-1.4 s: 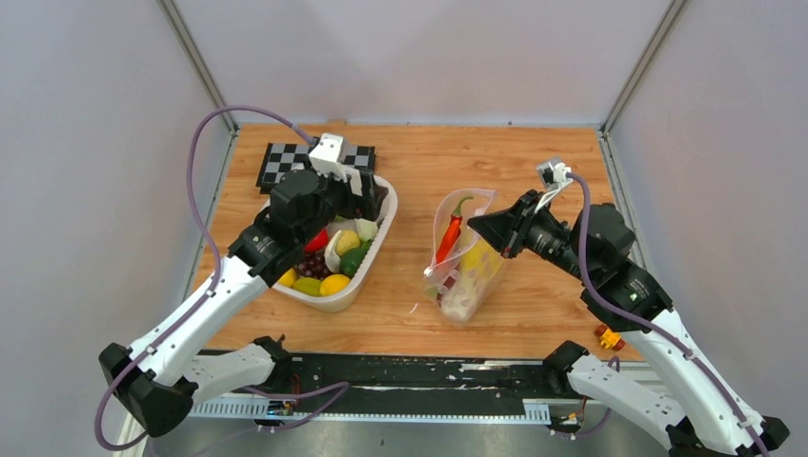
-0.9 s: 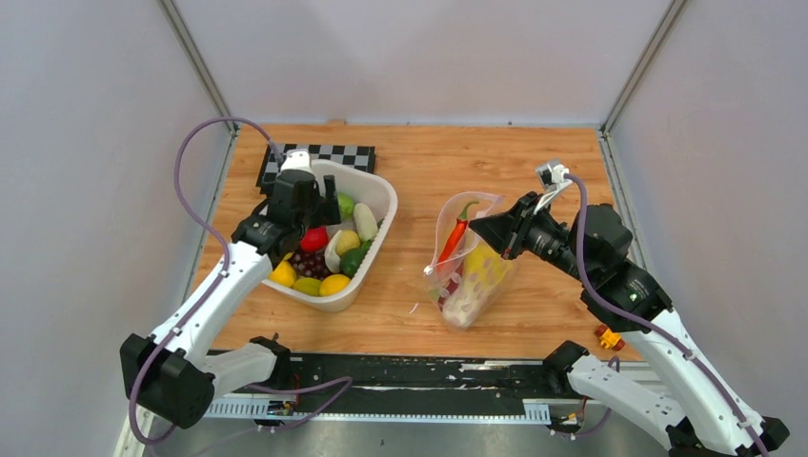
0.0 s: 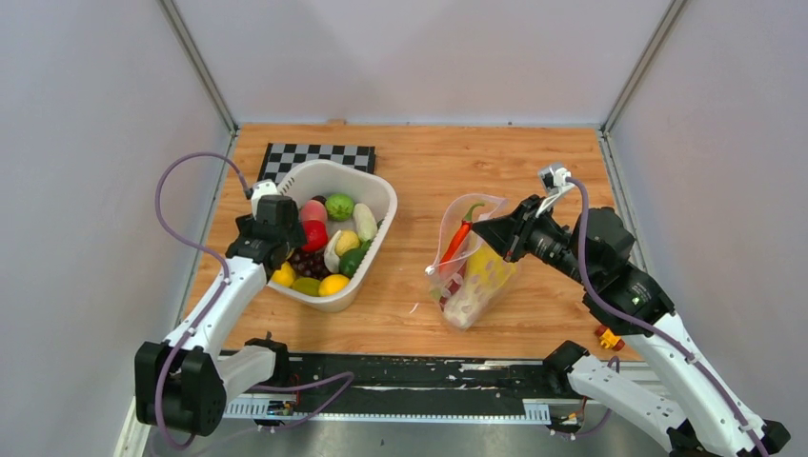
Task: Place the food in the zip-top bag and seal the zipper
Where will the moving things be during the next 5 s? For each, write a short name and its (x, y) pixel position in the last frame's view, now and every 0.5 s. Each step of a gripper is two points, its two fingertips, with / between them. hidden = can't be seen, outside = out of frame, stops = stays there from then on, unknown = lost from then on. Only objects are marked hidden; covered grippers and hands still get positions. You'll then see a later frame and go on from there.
white plastic basket: (328, 236) (328, 236) (328, 236) (328, 236) (328, 236) (325, 236) (319, 236) (318, 236) (318, 236) (328, 238) (355, 245)
round yellow fruit with green leaf: hidden hidden hidden (311, 201) (377, 187) (444, 210) (455, 232) (462, 256) (470, 274) stops
white radish with green leaves: (365, 225) (365, 225) (365, 225) (365, 225) (365, 225) (365, 225) hidden hidden hidden (375, 227) (394, 230)
dark green avocado: (352, 261) (352, 261) (352, 261) (352, 261) (352, 261) (352, 261) (352, 261) (352, 261) (352, 261) hidden (390, 269)
pale yellow lemon: (347, 244) (347, 244) (347, 244) (347, 244) (347, 244) (347, 244) (347, 244) (347, 244) (347, 244) hidden (376, 251)
red apple: (314, 236) (314, 236) (314, 236) (314, 236) (314, 236) (314, 236) hidden hidden hidden hidden (343, 250)
robot's left gripper: (260, 244)/(291, 234) (270, 243)/(289, 237) (275, 237)/(294, 231) (285, 209)/(303, 203) (360, 170)/(373, 178) (435, 202)/(444, 215) (439, 220)/(451, 232) (423, 209)/(446, 235) (344, 239)/(376, 252) (391, 265)/(415, 275) (380, 234)/(408, 244)

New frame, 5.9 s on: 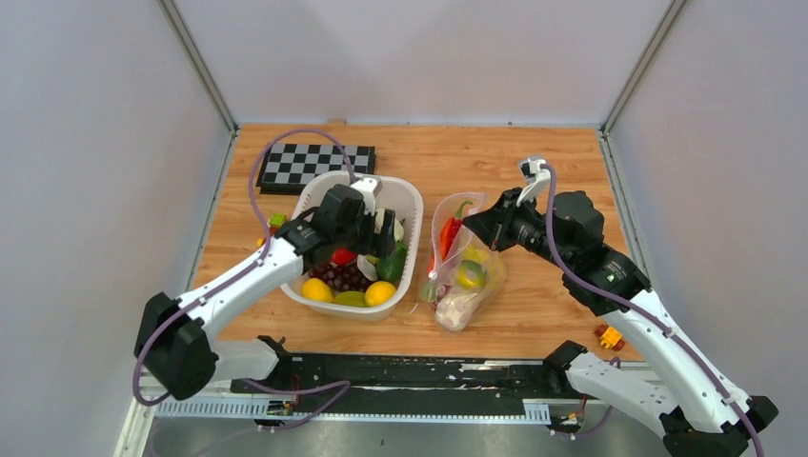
white radish with green leaves: (393, 230) (389, 229) (388, 230) (363, 185) (374, 162) (426, 166) (448, 185) (457, 213) (458, 220) (461, 225) (459, 229)
robot's left gripper: (364, 238)/(394, 245) (373, 230)/(402, 222) (382, 234)/(395, 228) (358, 191)/(374, 184) (370, 171)/(387, 168) (423, 166)/(437, 168) (448, 187)/(461, 191) (447, 203)/(468, 212) (450, 205)/(474, 228) (448, 208)/(467, 231) (446, 214)/(465, 232)

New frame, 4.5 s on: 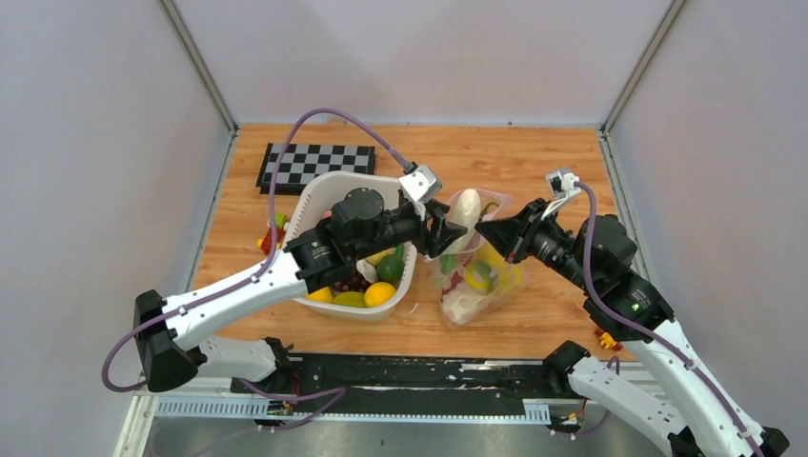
clear zip-top bag: (475, 259) (471, 261) (464, 249) (460, 240) (474, 248) (473, 252) stops
round yellow fruit with green leaf: (481, 275) (474, 280) (472, 266) (473, 255) (488, 264) stops
white radish with green leaves: (461, 225) (460, 228) (458, 237) (458, 246) (466, 250) stops
dark green avocado: (390, 269) (390, 269) (390, 269) (390, 269) (390, 269) (390, 269) (390, 269) (390, 269) (390, 269) (402, 252) (420, 227)
robot's left gripper: (451, 210)/(468, 230) (445, 211)/(465, 230) (450, 230)/(450, 230) (445, 213)/(445, 213) (432, 220)/(442, 226) (394, 203)/(425, 215) (373, 240)/(398, 245) (377, 261)/(402, 266) (380, 267)/(400, 271) (380, 253)/(397, 258) (385, 215)/(401, 221)
robot's right gripper: (477, 224)/(478, 224) (474, 227)/(475, 227) (474, 226)/(474, 225) (491, 207)/(492, 206) (485, 214)/(486, 214) (478, 216)/(479, 216) stops

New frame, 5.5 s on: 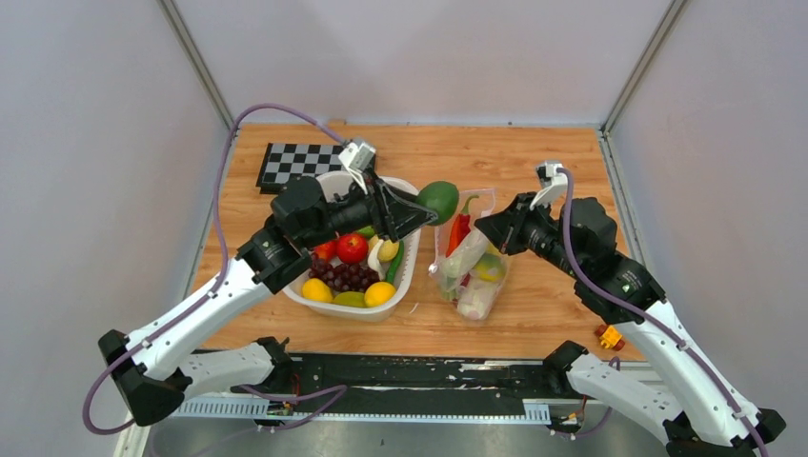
round yellow fruit with green leaf: (489, 268) (487, 272) (484, 279) (493, 277) (497, 281) (495, 280) (494, 280) (492, 280) (487, 278) stops
dark green avocado: (437, 202) (449, 218) (449, 236) (463, 231) (469, 230) (462, 235) (463, 234) (458, 236) (449, 241) (439, 246) (440, 252)
pale yellow lemon: (386, 249) (386, 249) (386, 249) (386, 249) (386, 249) (384, 250) (376, 242) (384, 228) (406, 209) (428, 189) (451, 219)
robot's left gripper: (425, 202)/(436, 212) (440, 220)/(453, 230) (439, 220)/(460, 238) (391, 199)/(421, 215) (358, 223)/(391, 229) (372, 238)/(401, 249) (375, 242)/(397, 252) (362, 207)/(388, 216) (374, 195)/(398, 205) (422, 180)/(434, 197) (445, 209)/(458, 224)
robot's right gripper: (477, 221)/(478, 221) (479, 224)/(480, 224) (474, 225)/(475, 224) (497, 220)/(498, 220) (493, 221)/(494, 221) (491, 222)/(492, 222) (489, 221)/(490, 221) (489, 221)/(490, 221) (481, 223)/(482, 222) (467, 226)/(468, 226) (471, 227)/(472, 226)

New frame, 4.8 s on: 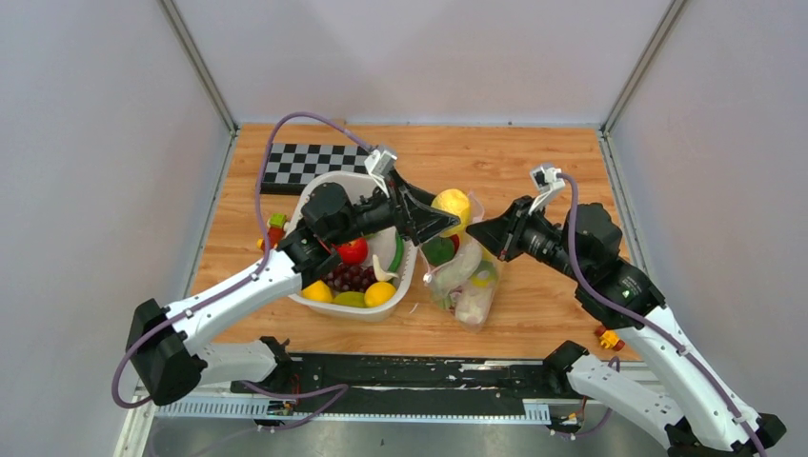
clear zip-top bag: (463, 261) (471, 266) (466, 260) (475, 268) (462, 262) (463, 263) (461, 261) (468, 241) stops
round yellow fruit with green leaf: (481, 278) (483, 289) (479, 283) (497, 284) (485, 275) (487, 281) (482, 280) hidden hidden hidden hidden
white radish with green leaves: (458, 269) (461, 271) (457, 269) (469, 282) (461, 280) (461, 281) (461, 283) (476, 265) stops
dark green avocado: (438, 250) (442, 256) hidden hidden hidden hidden (434, 268) (443, 252) (448, 249) (454, 242) (453, 243)
pale yellow lemon: (451, 211) (451, 233) (447, 235) (452, 264) (443, 261) (444, 258) (451, 255) (468, 236) stops
robot's left gripper: (446, 201)/(458, 216) (451, 212)/(466, 229) (449, 213)/(458, 223) (456, 238)/(463, 247) (433, 214)/(452, 237) (407, 226)/(432, 243) (436, 231)/(436, 231) (437, 221)/(437, 221) (423, 217)/(440, 227) (360, 202)/(395, 210) (332, 241)/(365, 242)
robot's right gripper: (468, 227)/(469, 227) (472, 228)/(472, 228) (475, 227)/(476, 227) (474, 228)/(475, 228) (474, 228)/(474, 228) (472, 230)/(473, 229) (474, 230)/(475, 229) (500, 216)/(501, 216) (490, 225)/(491, 225) (484, 228)/(485, 228) (484, 227)/(485, 227)

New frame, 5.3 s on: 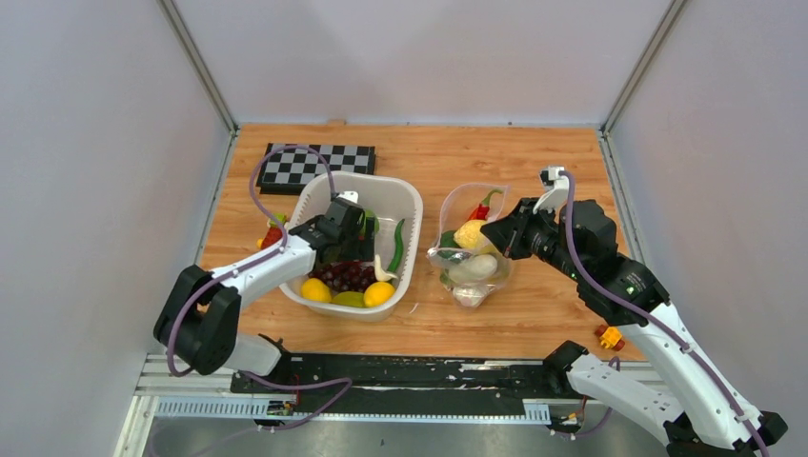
clear zip-top bag: (472, 245) (472, 246) (471, 246) (467, 249) (465, 254) (466, 268) (471, 276) (476, 281) (473, 279) (463, 292) (453, 312)
round yellow fruit with green leaf: hidden hidden hidden hidden (485, 278) (483, 290) (481, 300) (479, 308) (470, 309) (460, 320) (454, 335)
white radish with green leaves: (471, 269) (470, 270) (470, 270) (468, 272) (463, 280) (456, 289) (453, 290) (450, 288) (444, 284) (436, 294) (429, 311)
dark green avocado: (452, 244) (451, 244) (451, 245) (447, 249) (442, 261) (436, 273) (437, 273) (439, 271) (436, 267) (428, 276) (418, 292)
pale yellow lemon: (472, 236) (472, 237) (471, 237) (466, 239) (458, 247) (453, 255) (459, 259) (467, 262) (466, 263) (460, 271) (452, 284)
red apple: (352, 249) (361, 223) (372, 197) (440, 202) (453, 218) (453, 223) (459, 227) (467, 230) (475, 224) (479, 234) (468, 242)
robot's left gripper: (335, 251)/(368, 252) (336, 238)/(361, 238) (362, 201)/(384, 204) (434, 199)/(447, 217) (444, 220)/(461, 235) (439, 220)/(463, 241) (452, 224)/(462, 235) (461, 228)/(475, 240) (466, 217)/(478, 225) (477, 234)/(486, 244) (462, 242)/(474, 256)
robot's right gripper: (483, 227)/(484, 227) (483, 228)/(484, 228) (480, 228)/(481, 228) (477, 229)/(478, 228) (474, 229)/(474, 229) (468, 233)/(469, 233) (467, 233)/(468, 232) (460, 235)/(461, 234) (460, 232)/(461, 232) (467, 236)/(468, 235) (468, 240)/(469, 239)

